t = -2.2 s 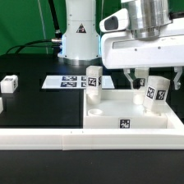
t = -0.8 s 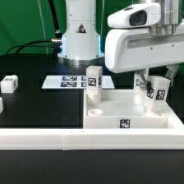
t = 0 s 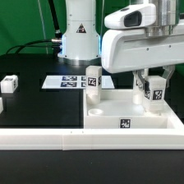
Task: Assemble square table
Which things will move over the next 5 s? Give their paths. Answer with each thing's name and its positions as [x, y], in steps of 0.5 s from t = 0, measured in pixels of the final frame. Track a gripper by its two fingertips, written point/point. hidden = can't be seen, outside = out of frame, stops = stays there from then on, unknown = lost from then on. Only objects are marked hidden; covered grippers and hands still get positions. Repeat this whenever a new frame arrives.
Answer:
gripper: [147, 90]/[160, 88] [146, 90]/[161, 89] [150, 89]/[163, 90] [151, 88]/[162, 91] [148, 87]/[169, 92] [142, 88]/[173, 90] [141, 89]/[174, 87] [140, 90]/[169, 86] [146, 89]/[162, 87] [147, 89]/[160, 87] [145, 88]/[160, 88]

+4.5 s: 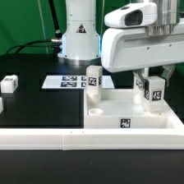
gripper: [147, 89]/[160, 87] [145, 88]/[160, 88] [147, 87]/[160, 90] [149, 87]/[159, 90] [138, 87]/[169, 91] [137, 89]/[171, 89] [140, 90]/[171, 87] [145, 90]/[162, 88] [147, 90]/[160, 88] [144, 89]/[159, 89] [146, 88]/[158, 90]

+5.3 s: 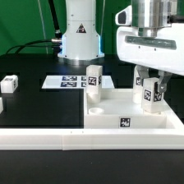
gripper: [148, 87]/[158, 91] [150, 87]/[156, 91] [141, 86]/[164, 92] [139, 88]/[171, 91] [139, 89]/[172, 89] [145, 90]/[164, 89] [147, 90]/[161, 89] [145, 89]/[160, 90] [147, 88]/[159, 91] [151, 88]/[157, 91] [147, 86]/[160, 93]

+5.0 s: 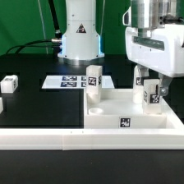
gripper: [147, 86]/[160, 93] [139, 88]/[166, 93] [137, 90]/[169, 92] [135, 91]/[168, 91] [139, 91]/[164, 91] [144, 91]/[159, 91] [146, 90]/[160, 92] [147, 89]/[158, 92] [146, 89]/[152, 93] [145, 87]/[157, 95] [141, 88]/[167, 95]

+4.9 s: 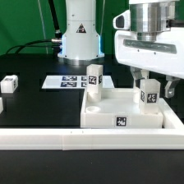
white table leg: [149, 97] [149, 97] [149, 97] [148, 97] [148, 97] [147, 97] [142, 97] [139, 96] [140, 96] stops
white square tabletop: [120, 108] [120, 108] [120, 108] [120, 108] [119, 108] [119, 107] [116, 106] stops
gripper: [142, 88]/[166, 95] [137, 90]/[168, 93] [132, 91]/[165, 92] [132, 92]/[163, 91] [141, 92]/[155, 91] [142, 91]/[157, 92] [134, 90]/[148, 92] [129, 85]/[157, 89] [110, 66]/[143, 67] [91, 66]/[123, 66] [74, 71]/[106, 71]

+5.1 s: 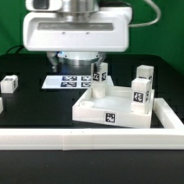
gripper: [64, 72]/[96, 72] [31, 74]/[61, 75] [31, 75]/[61, 77] [4, 76]/[32, 76] outside/[27, 76] outside/[10, 74] outside/[7, 75] outside/[11, 83] outside/[14, 84] outside/[17, 79] outside/[22, 77]

